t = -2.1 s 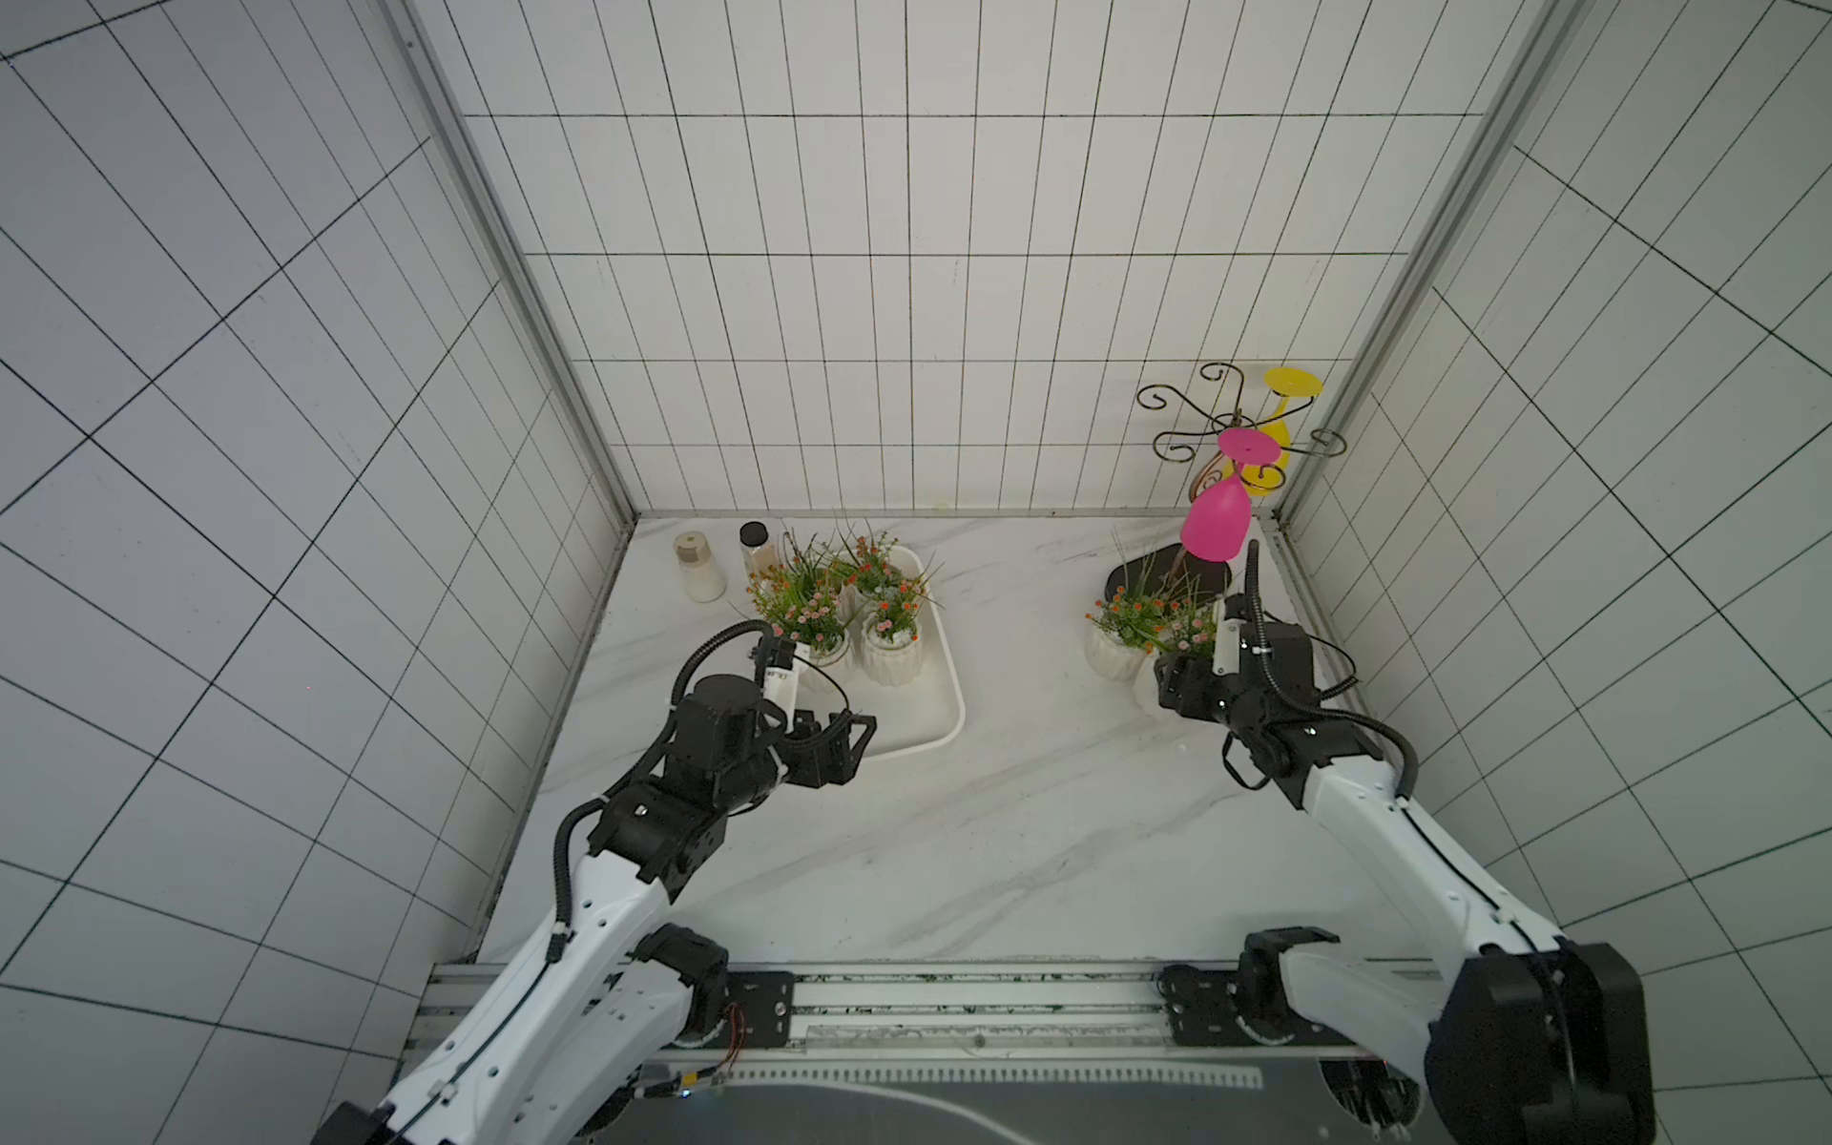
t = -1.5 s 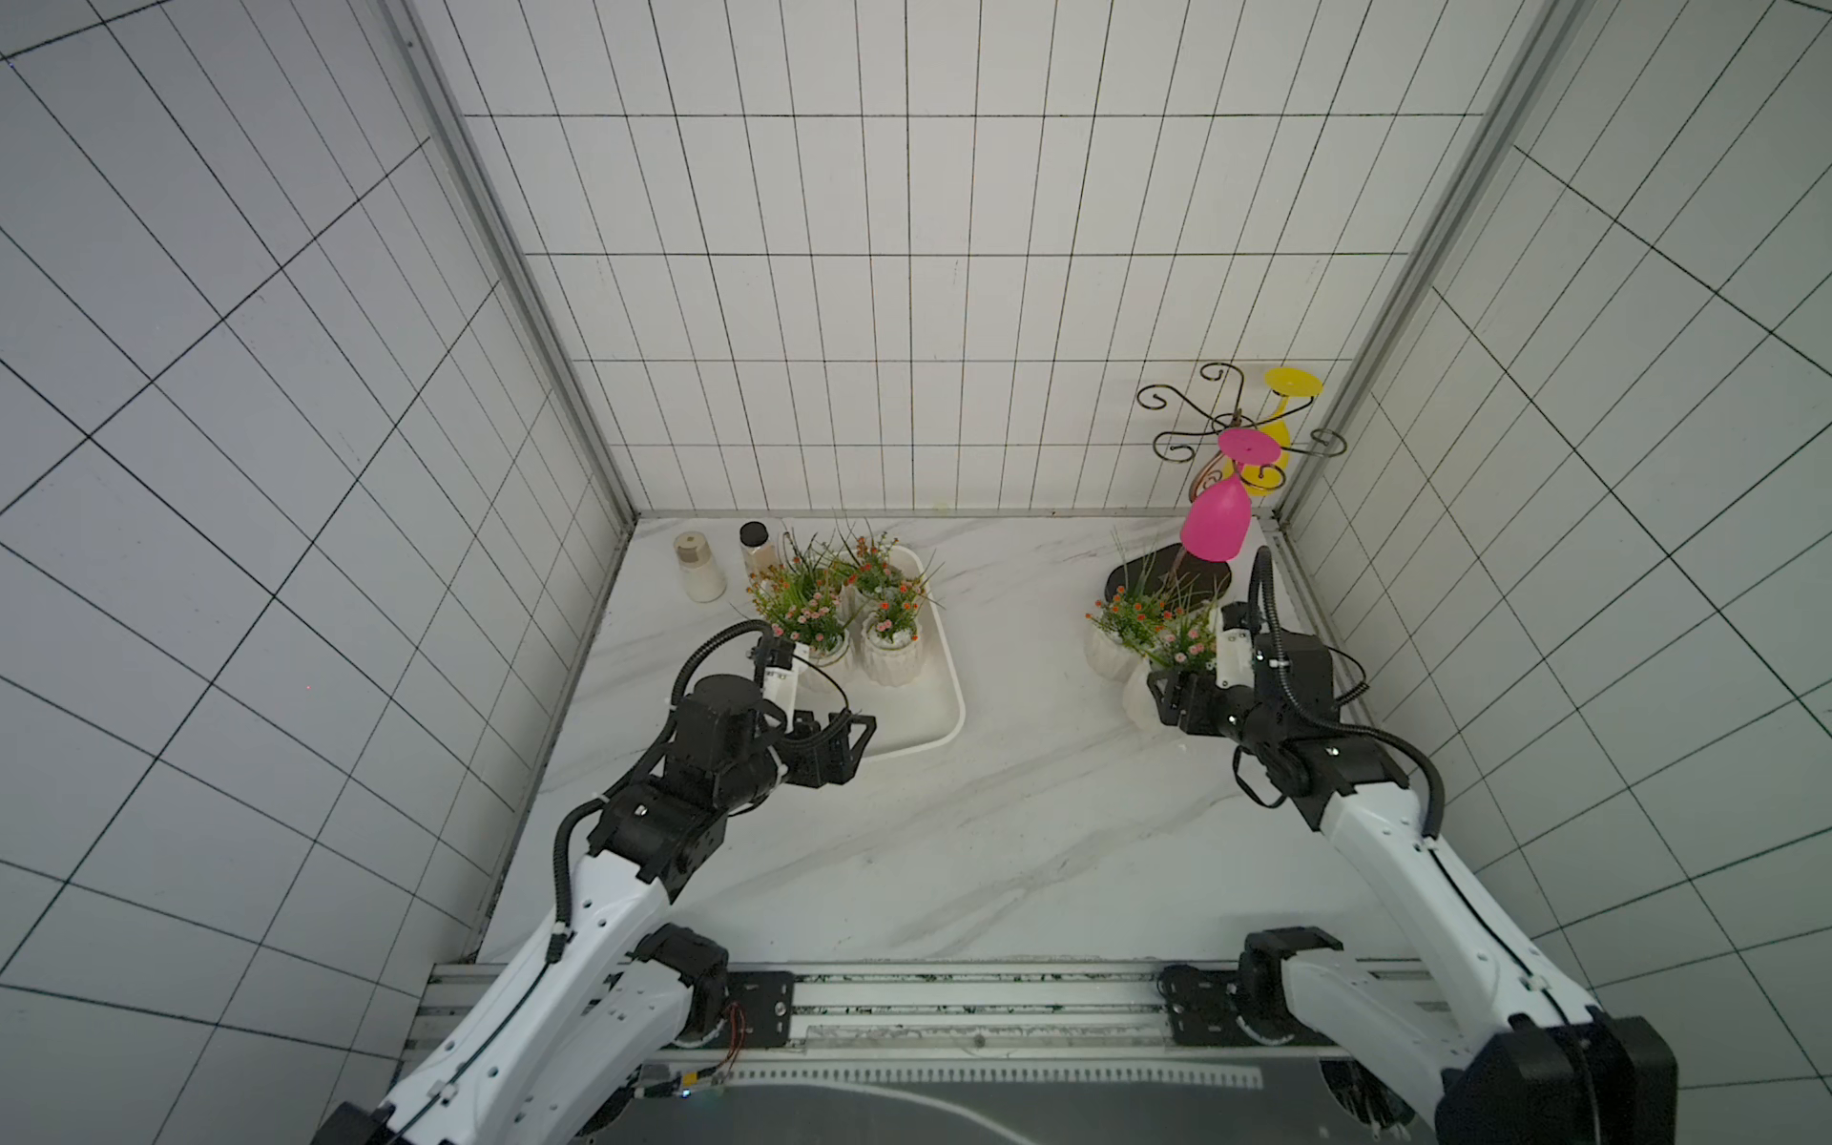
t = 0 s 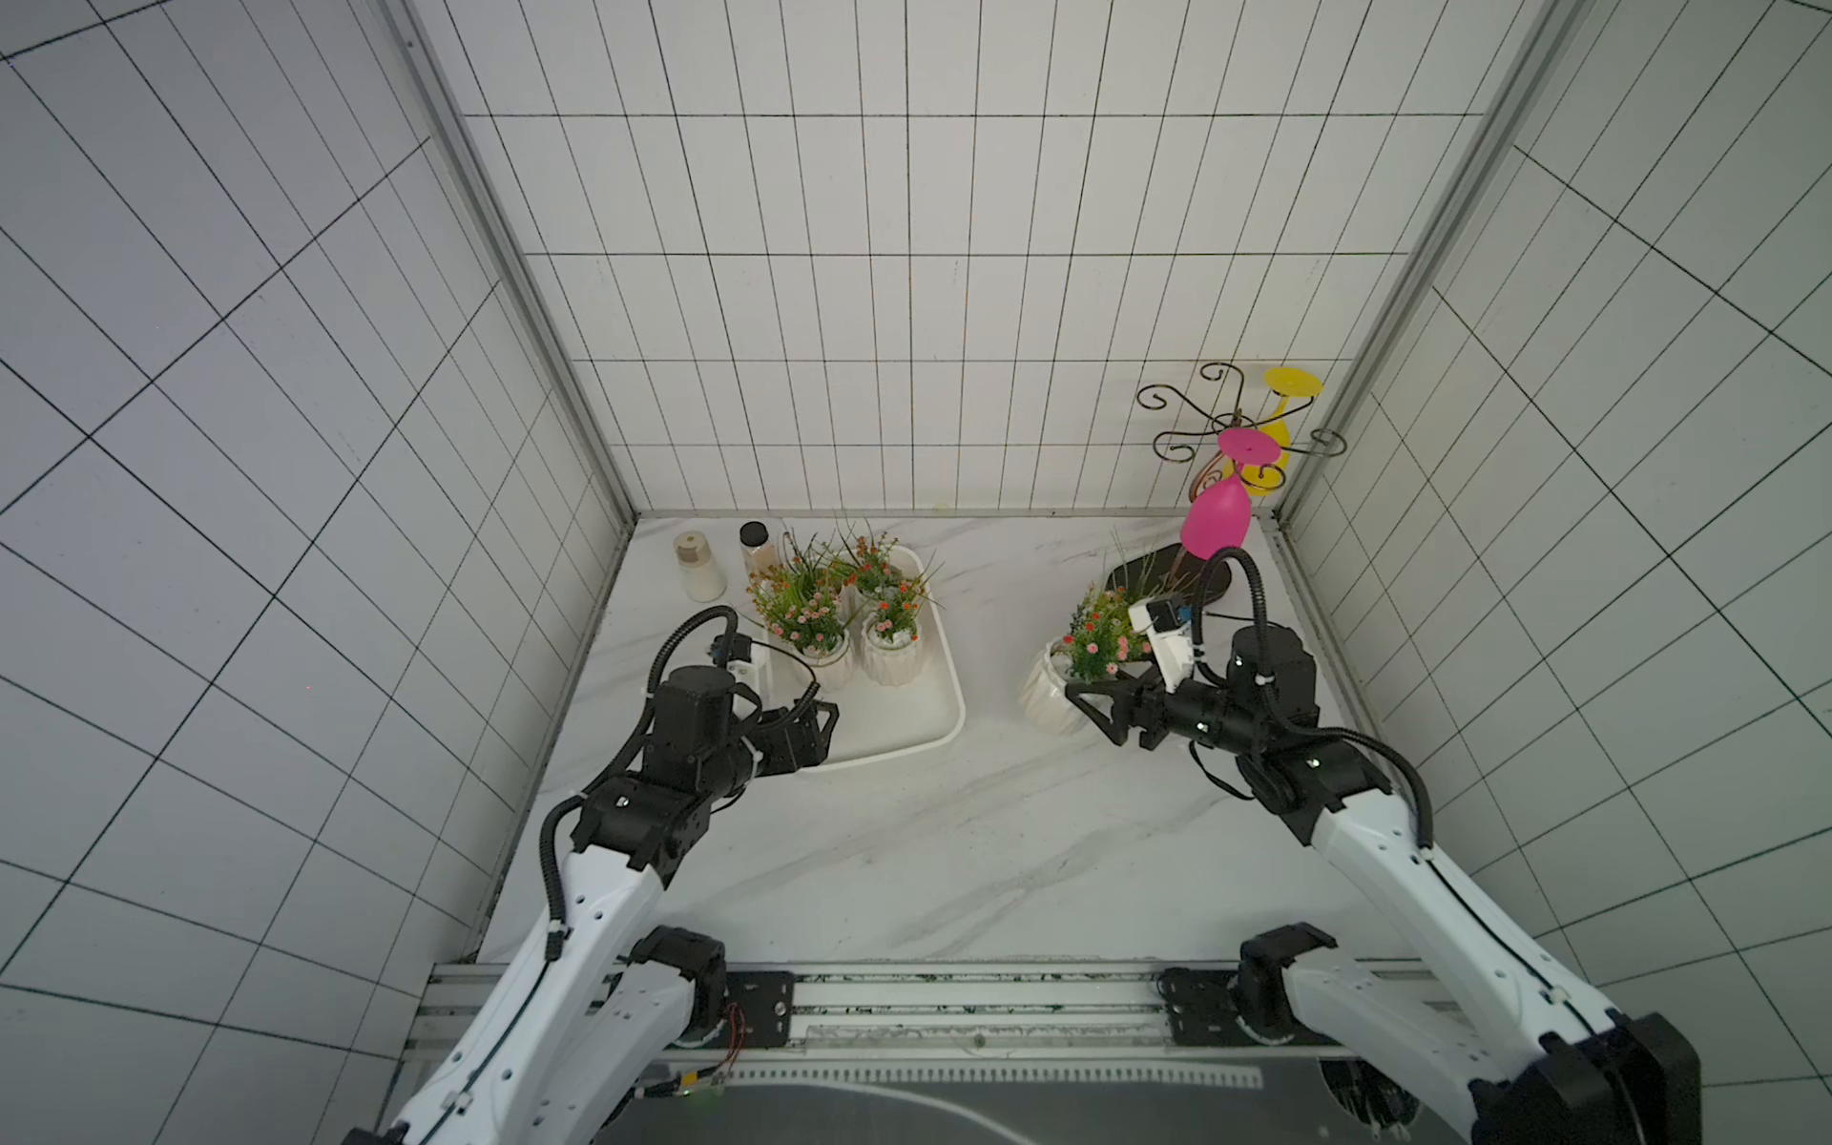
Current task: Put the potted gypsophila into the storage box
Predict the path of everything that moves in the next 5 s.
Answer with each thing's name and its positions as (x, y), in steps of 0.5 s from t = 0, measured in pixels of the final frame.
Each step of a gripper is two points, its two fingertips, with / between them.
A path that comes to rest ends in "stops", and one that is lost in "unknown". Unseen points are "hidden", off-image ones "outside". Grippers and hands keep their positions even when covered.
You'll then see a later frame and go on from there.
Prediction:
white pot with pink gypsophila: (1073, 667) (1027, 667) (979, 667) (922, 681) (874, 686) (851, 691) (833, 696) stops
robot's left gripper: (775, 721)/(835, 711) (752, 723)/(810, 704) (733, 723)/(785, 696) (740, 724)/(779, 695) stops
robot's right gripper: (1068, 688)/(1099, 663) (1020, 695)/(1048, 665) (975, 694)/(1002, 660) (916, 704)/(942, 665) (870, 710)/(896, 669) (845, 718)/(870, 675) (831, 720)/(855, 678) (822, 724)/(844, 681) (820, 730)/(844, 684) (811, 705)/(841, 645) (877, 727)/(909, 660)

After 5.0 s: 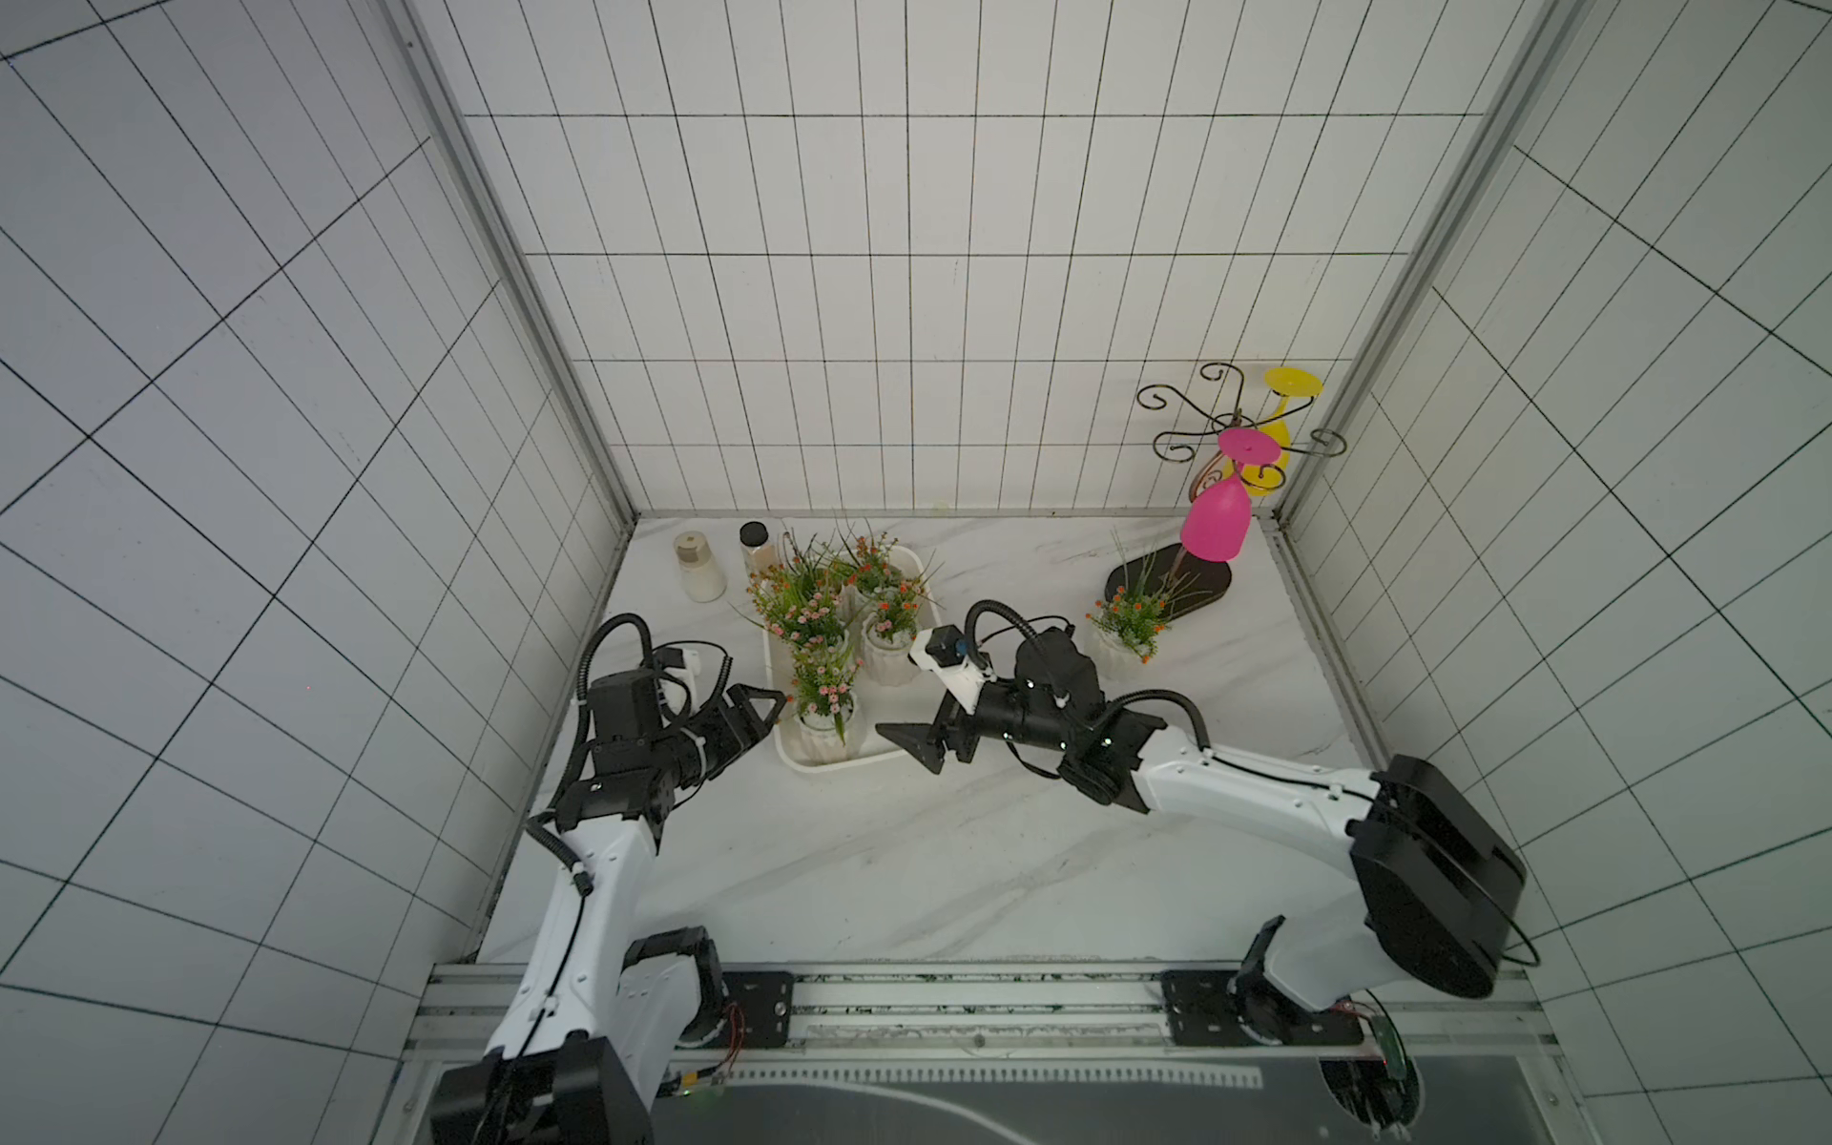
robot's left gripper: (749, 726)/(783, 698) (742, 700)/(777, 676) (811, 683)/(854, 679) (866, 682)/(916, 697) (872, 673)/(921, 703) (873, 678)/(921, 719) stops
robot's right gripper: (877, 727)/(909, 660) (953, 698)/(1001, 644) (1034, 687)/(1098, 666) (1116, 685)/(1188, 692) (1121, 687)/(1191, 692) (1105, 658)/(1170, 657) (1097, 647)/(1161, 645) (1094, 644)/(1157, 640) (1093, 635)/(1156, 632) (1096, 626)/(1150, 622) (1097, 619)/(1151, 615)

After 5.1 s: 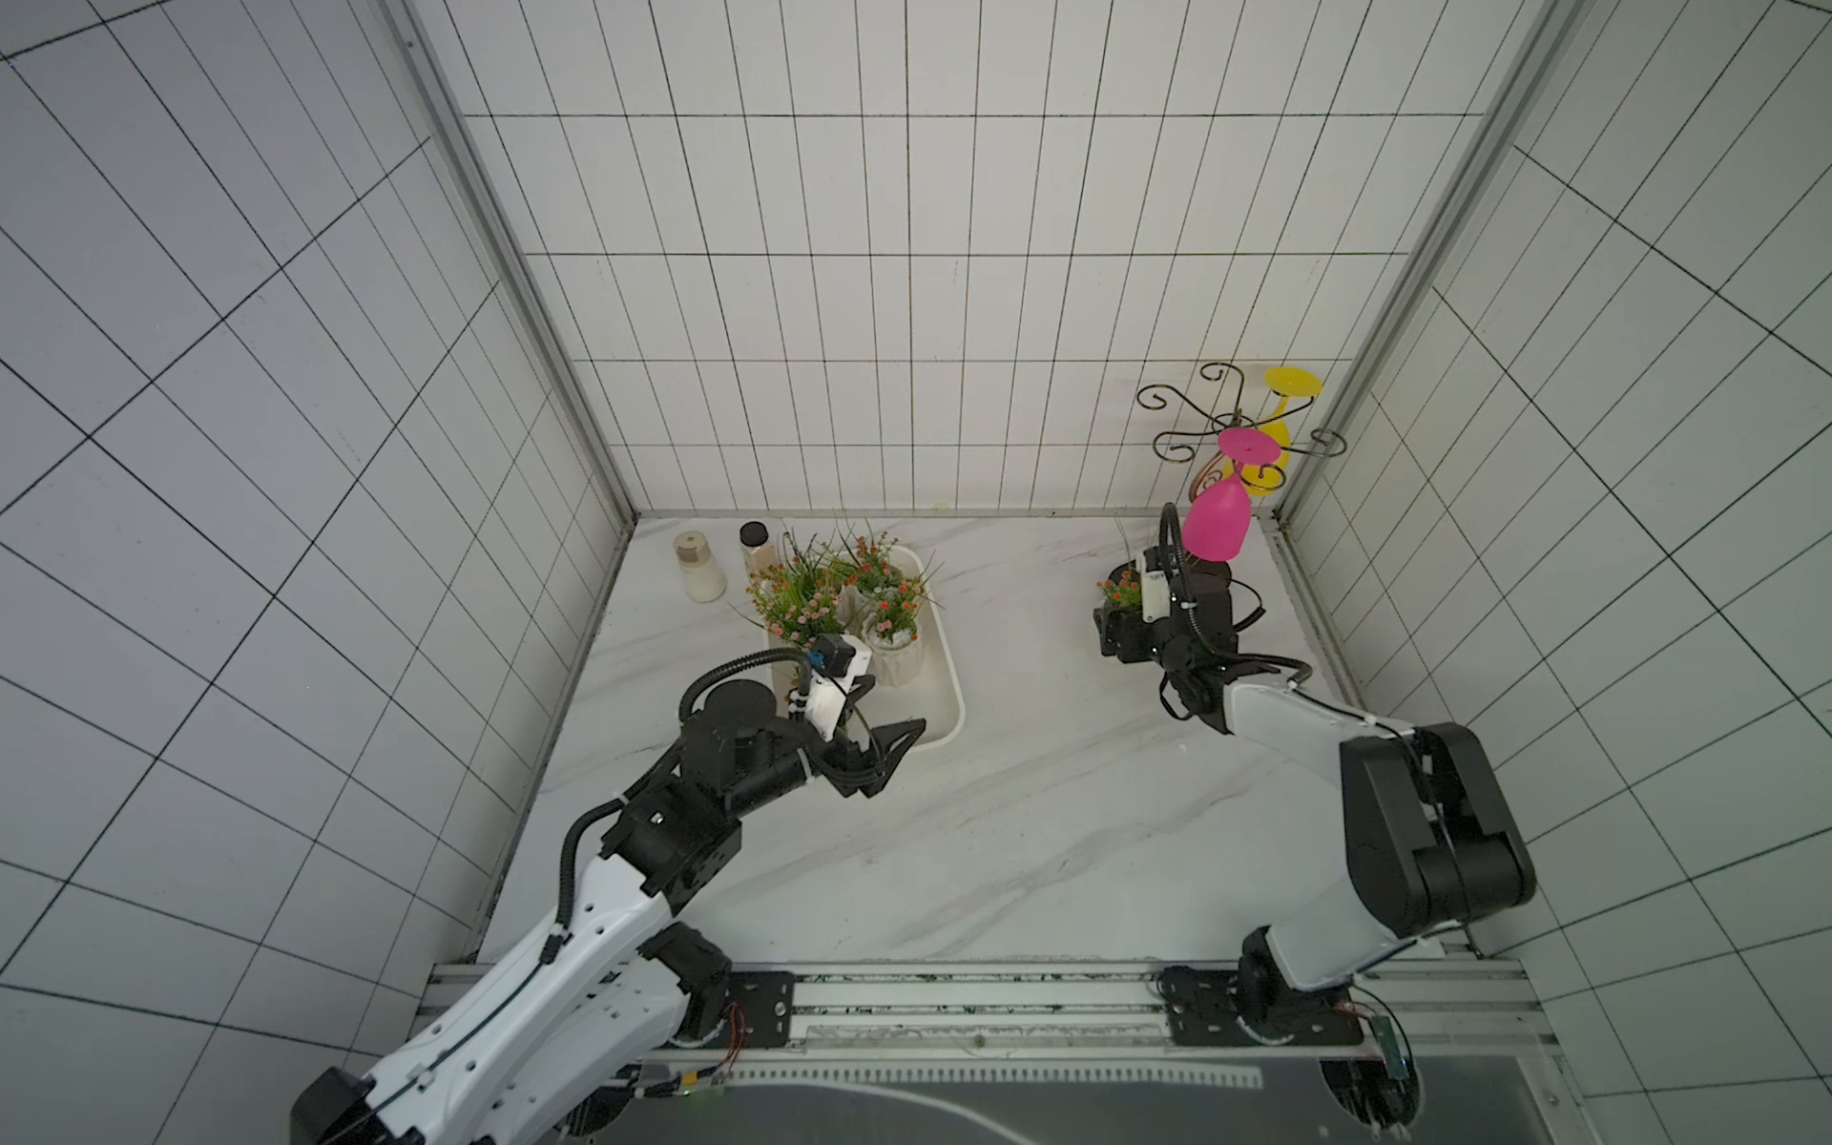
white pot with orange gypsophila: (1125, 615) (1130, 614) (1136, 615) (1138, 625) (1121, 640) (1079, 655) (1031, 668) (1005, 674) (978, 680) (953, 684) (934, 683)
robot's left gripper: (875, 682)/(922, 724) (876, 683)/(923, 723) (876, 684)/(923, 723) (875, 682)/(922, 722) (867, 686)/(916, 722) (849, 697)/(901, 727) (799, 694)/(856, 713) (777, 696)/(835, 710) (756, 685)/(817, 697) (730, 686)/(795, 691) (726, 688)/(793, 691)
robot's right gripper: (1100, 611)/(1154, 607) (1105, 603)/(1160, 595) (1108, 609)/(1163, 597) (1109, 622)/(1162, 605) (1098, 637)/(1147, 616) (1049, 667)/(1092, 637) (1006, 679)/(1046, 643) (975, 694)/(1013, 654) (951, 699)/(988, 657) (928, 702)/(964, 659) (910, 709)/(944, 665)

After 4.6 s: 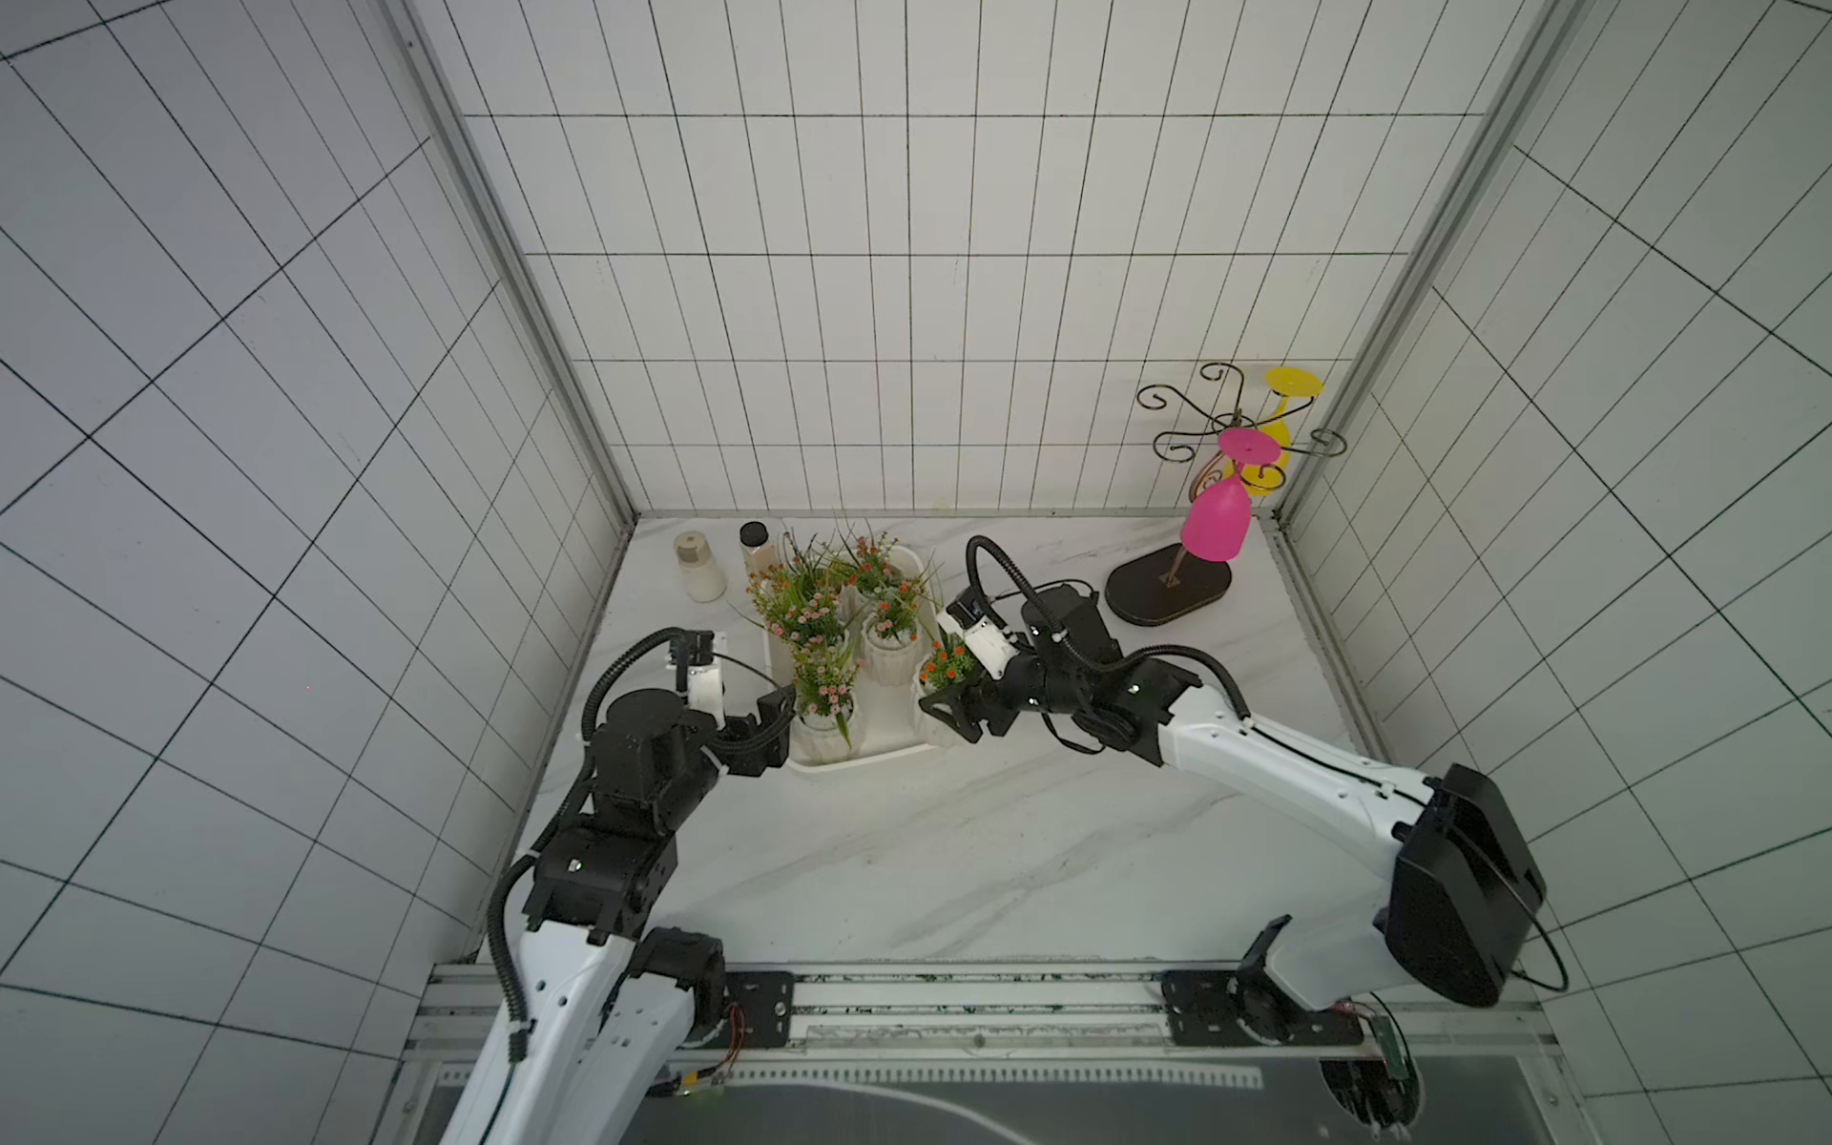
white pot with orange gypsophila: (948, 684) (931, 682) (916, 681) (905, 684) stops
robot's left gripper: (727, 687)/(793, 691) (725, 688)/(792, 691) (725, 689)/(792, 692) (726, 692)/(792, 695) (726, 692)/(792, 695) (726, 692)/(792, 695) (726, 692)/(792, 695) (724, 691)/(792, 694) (712, 683)/(786, 683) (670, 667)/(747, 648) (619, 690)/(692, 654)
robot's right gripper: (923, 703)/(958, 659) (907, 707)/(941, 663) (889, 694)/(924, 652) (881, 699)/(916, 657) (875, 699)/(909, 658) (874, 706)/(907, 664) (865, 696)/(905, 646) (901, 695)/(944, 638) (975, 662)/(1029, 612) (1093, 626)/(1158, 603) (1188, 623)/(1258, 627)

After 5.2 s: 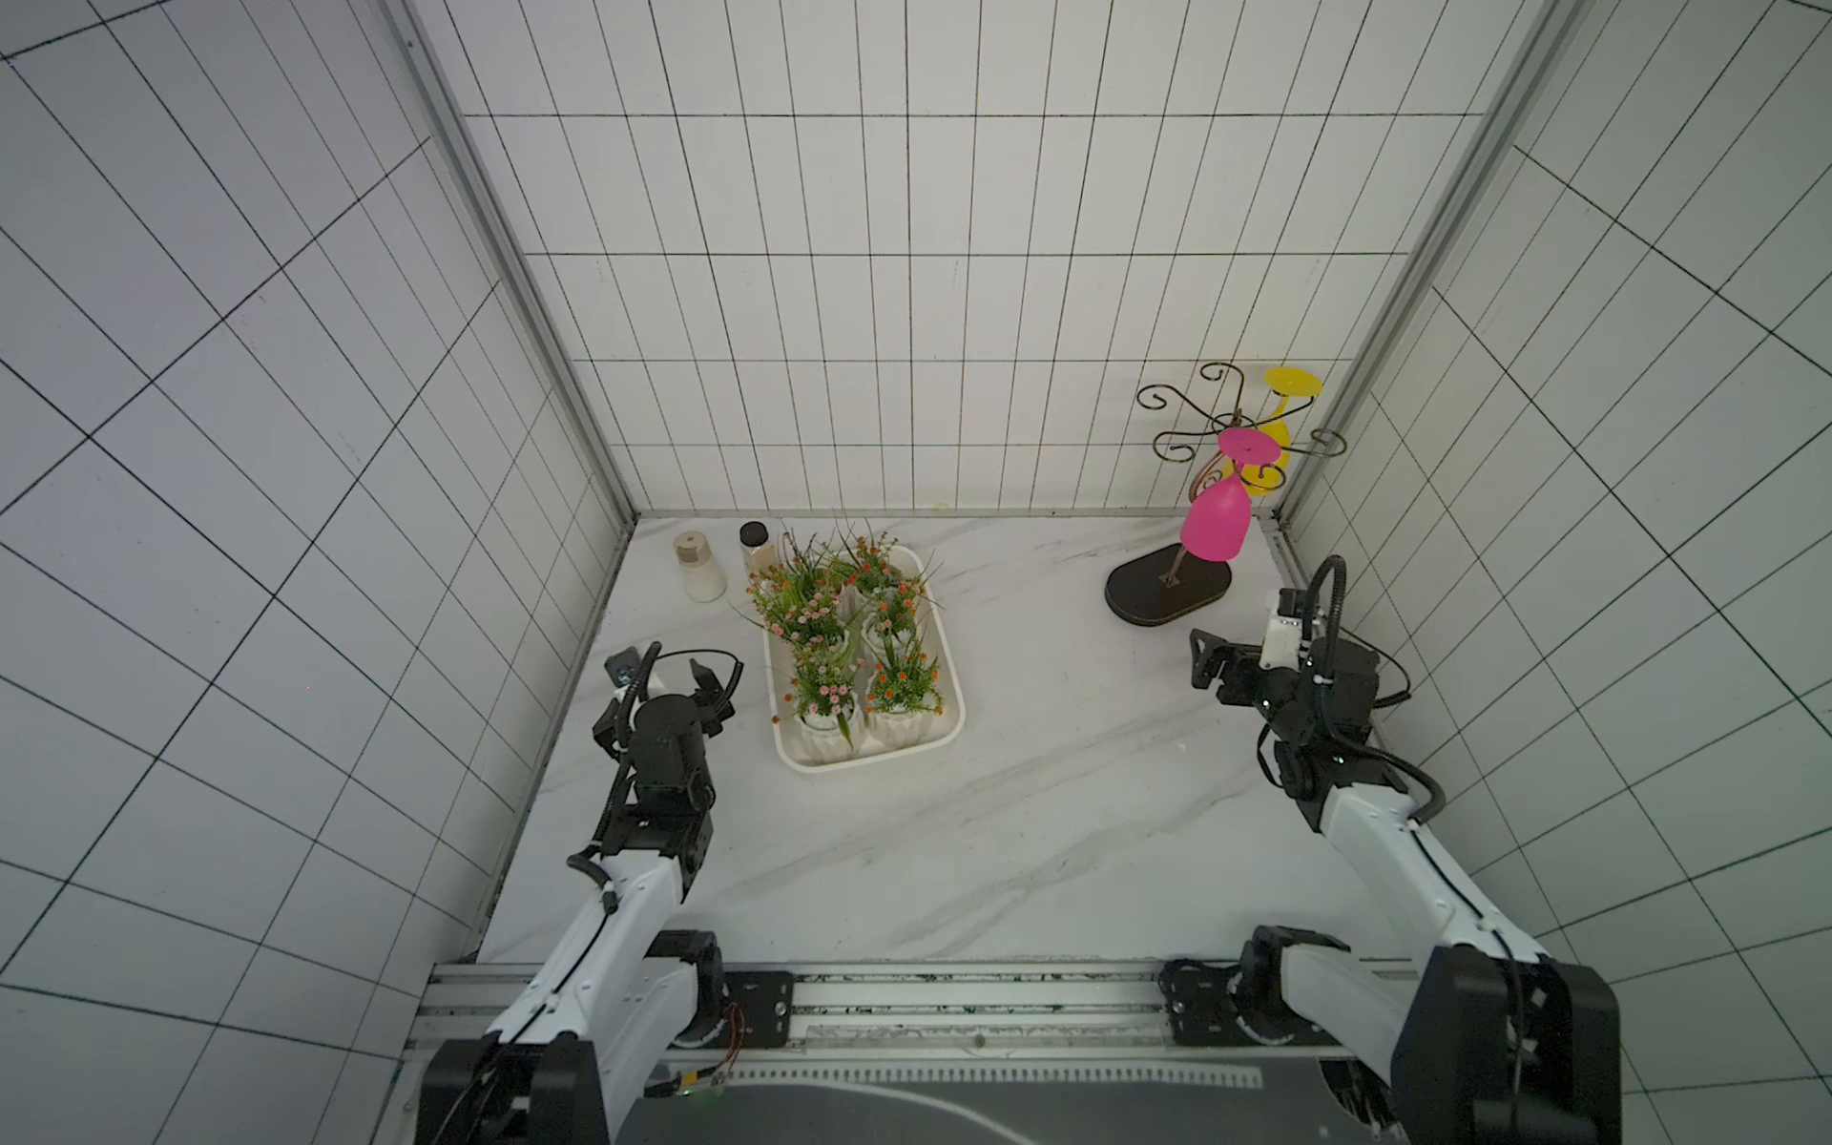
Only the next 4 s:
robot's left gripper: (621, 702)/(693, 666) (637, 709)/(706, 677) (653, 688)/(722, 660) (674, 674)/(745, 654) (683, 670)/(754, 653) stops

